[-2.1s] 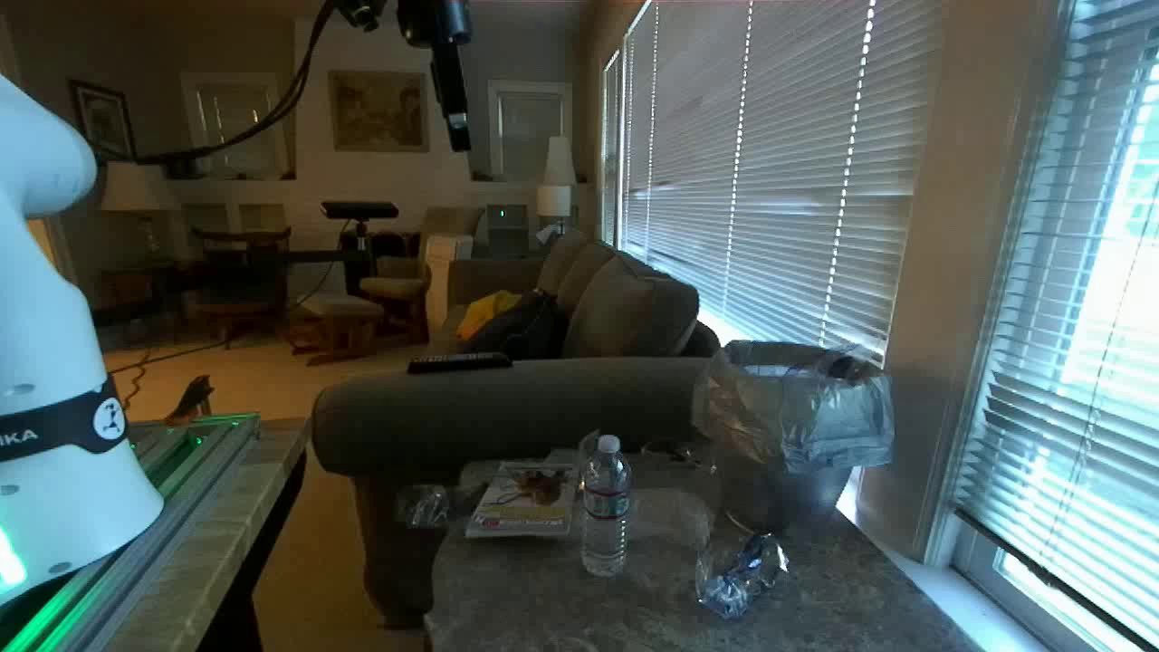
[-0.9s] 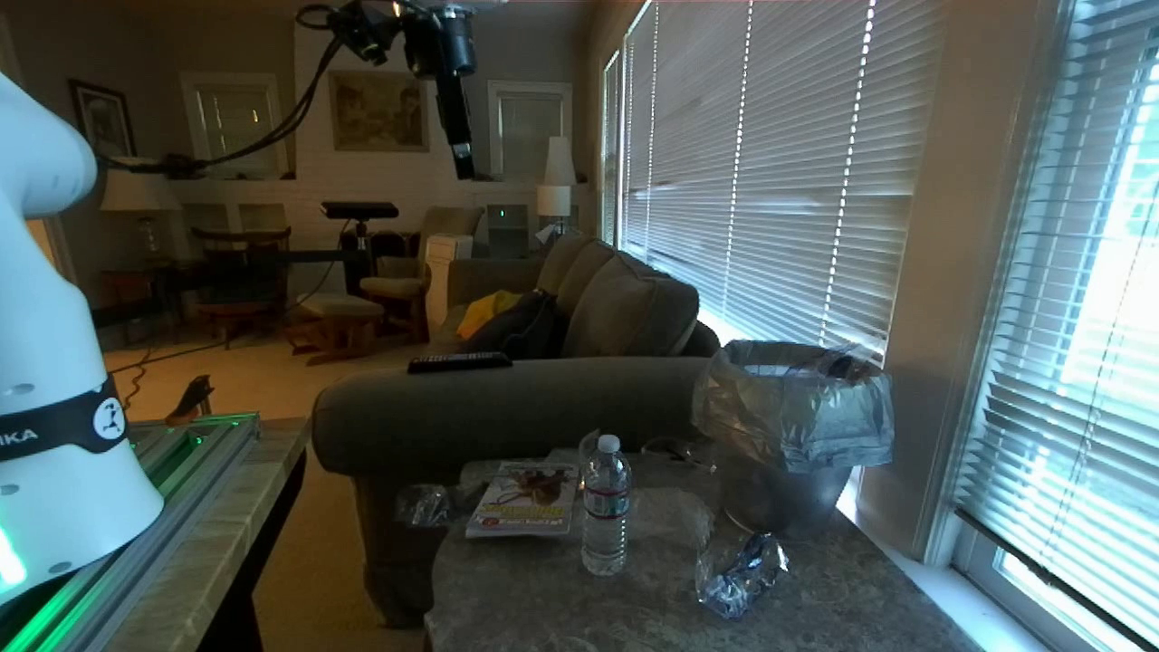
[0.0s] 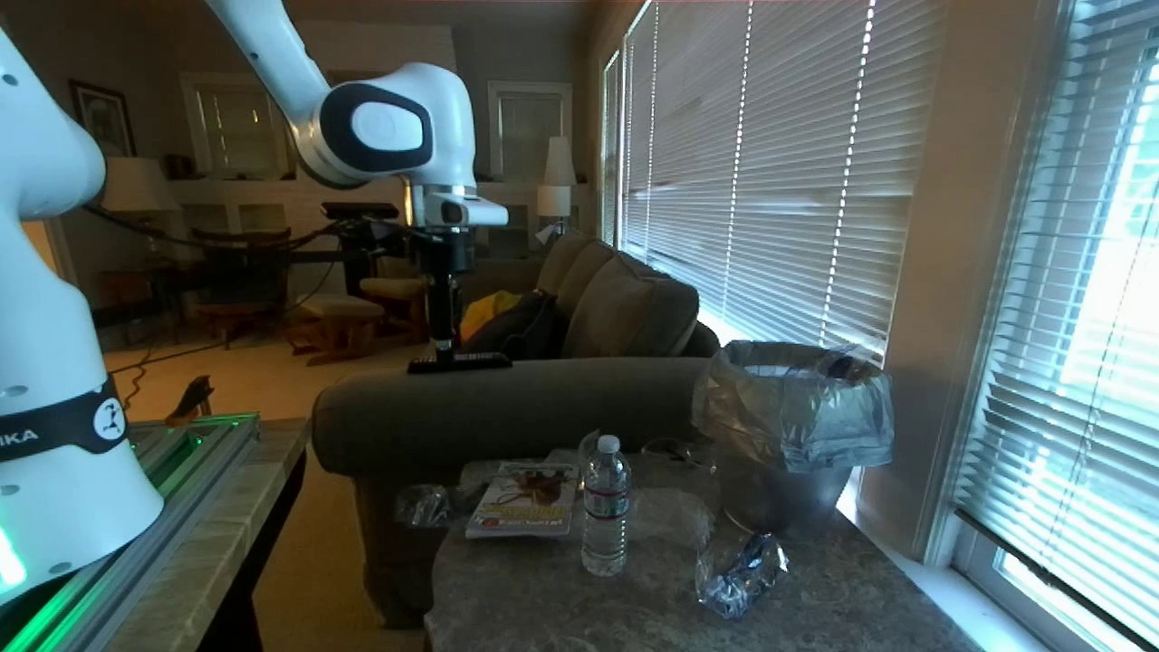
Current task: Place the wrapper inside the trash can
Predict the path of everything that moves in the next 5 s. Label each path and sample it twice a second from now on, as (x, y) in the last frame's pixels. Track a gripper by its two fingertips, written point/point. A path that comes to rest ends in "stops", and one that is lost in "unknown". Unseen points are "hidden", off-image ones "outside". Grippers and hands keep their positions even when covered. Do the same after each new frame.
gripper: (449, 365)/(456, 349) (451, 416)/(454, 391) (453, 453)/(452, 428) (450, 459)/(450, 433) (420, 494)/(426, 462) (414, 506)/(418, 470) (429, 515)/(427, 477) (426, 526)/(423, 500) (422, 518)/(422, 512) (424, 514)/(424, 514) (403, 512)/(403, 512)

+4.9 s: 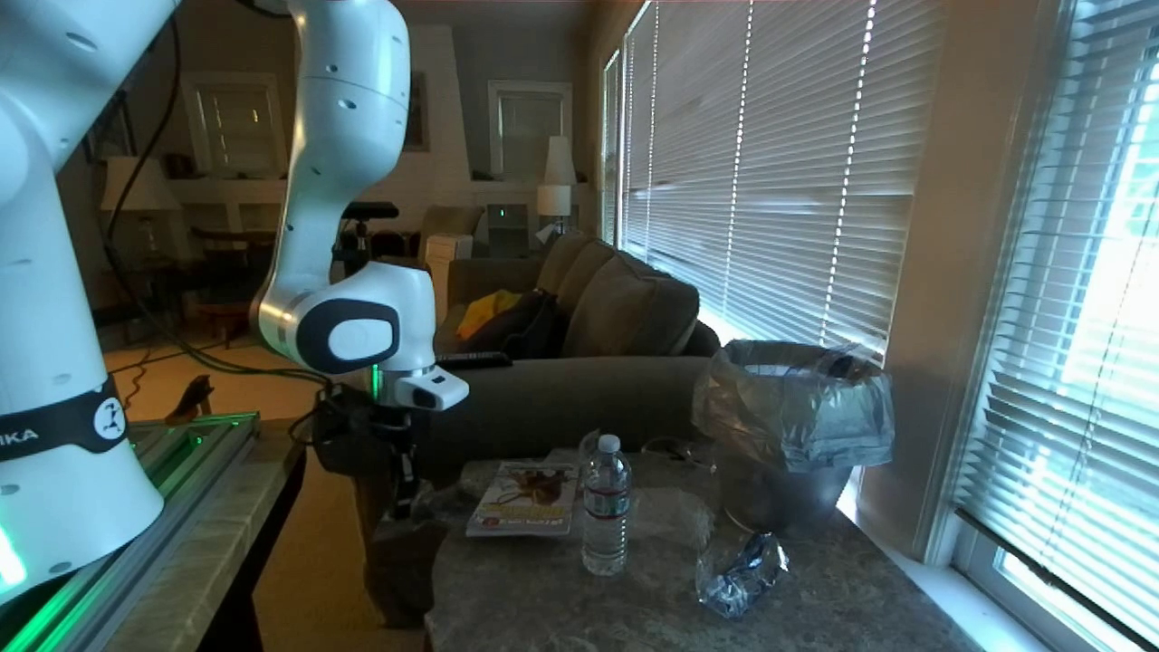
clear plastic wrapper: (422, 509) (423, 493) (432, 456) (438, 405) (494, 340) (545, 303) (575, 287) (608, 282) (635, 280) (653, 277) (670, 274)
gripper: (404, 514)/(404, 514) (403, 494)/(402, 494) (412, 459)/(411, 459) (410, 413)/(409, 413) (454, 353)/(453, 352) (506, 320)/(506, 319) (532, 304)/(532, 304) (563, 294)/(563, 294) (607, 299)/(607, 298) (612, 296)/(612, 296) (636, 303)/(636, 302)

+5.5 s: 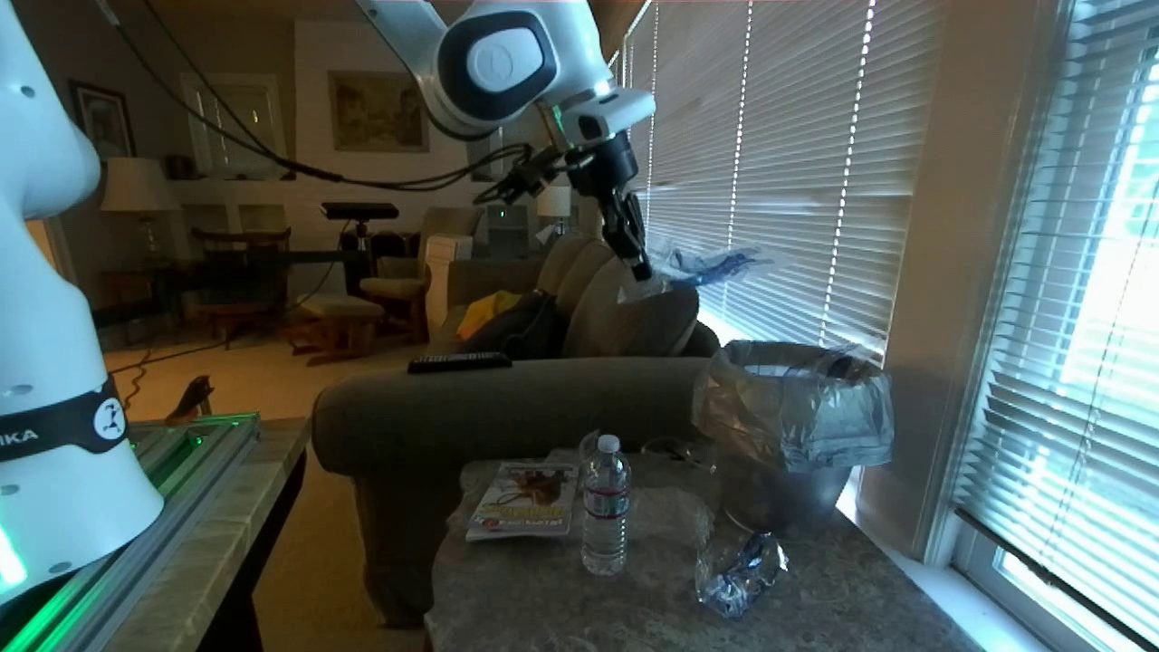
clear plastic wrapper: (688, 272) (696, 208) (732, 226) (753, 271) (779, 307) (798, 330) (808, 346) (809, 358) stops
gripper: (647, 278)/(647, 278) (647, 210)/(647, 210) (678, 233)/(678, 233) (696, 270)/(696, 270) (720, 304)/(721, 304) (732, 325)/(732, 325) (744, 340)/(745, 340) (748, 351)/(748, 350) (741, 361)/(742, 361) stops

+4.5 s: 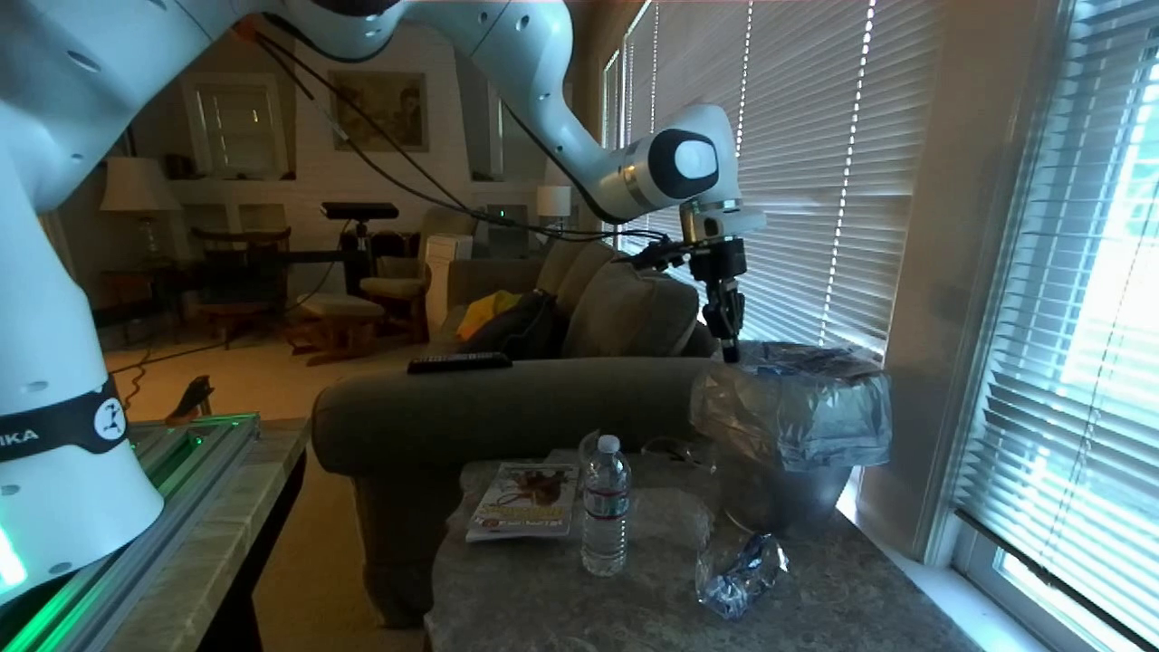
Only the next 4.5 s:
clear plastic wrapper: (800, 366) (808, 362) (813, 355) (818, 357) (832, 353) (827, 354) (824, 360) (819, 361) stops
gripper: (735, 361)/(735, 360) (744, 361)/(744, 361) (753, 381)/(753, 381) (756, 384)/(760, 380) (767, 357)/(774, 346) (761, 348)/(764, 337) (744, 356)/(738, 347) (731, 348)/(715, 342) (701, 327)/(683, 322) (651, 322)/(648, 311)

